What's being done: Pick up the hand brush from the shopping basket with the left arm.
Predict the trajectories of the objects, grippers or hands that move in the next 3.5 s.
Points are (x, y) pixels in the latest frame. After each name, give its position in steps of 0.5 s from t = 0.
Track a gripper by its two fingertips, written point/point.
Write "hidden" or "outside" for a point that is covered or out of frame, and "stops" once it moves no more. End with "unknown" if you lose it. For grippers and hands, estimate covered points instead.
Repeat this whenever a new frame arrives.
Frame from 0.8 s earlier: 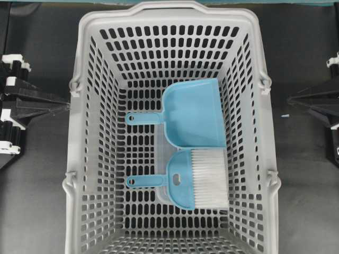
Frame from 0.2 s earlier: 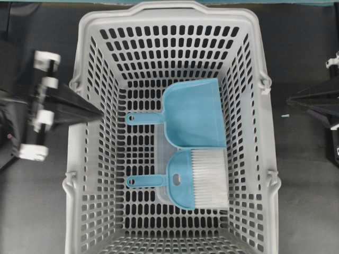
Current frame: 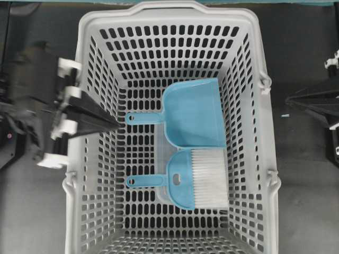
robot's left gripper: (122, 126)/(121, 130) (139, 138)/(138, 151) (153, 157)/(152, 198) (154, 165)/(155, 203) (148, 165)/(149, 201) (148, 166)/(149, 200) (151, 179)/(151, 190) (154, 175)/(154, 189)
robot's right gripper: (296, 109)/(295, 101) (294, 119)/(292, 95) (296, 128)/(292, 83) (296, 128)/(291, 83) (296, 128)/(291, 84) (295, 129)/(291, 85) stops

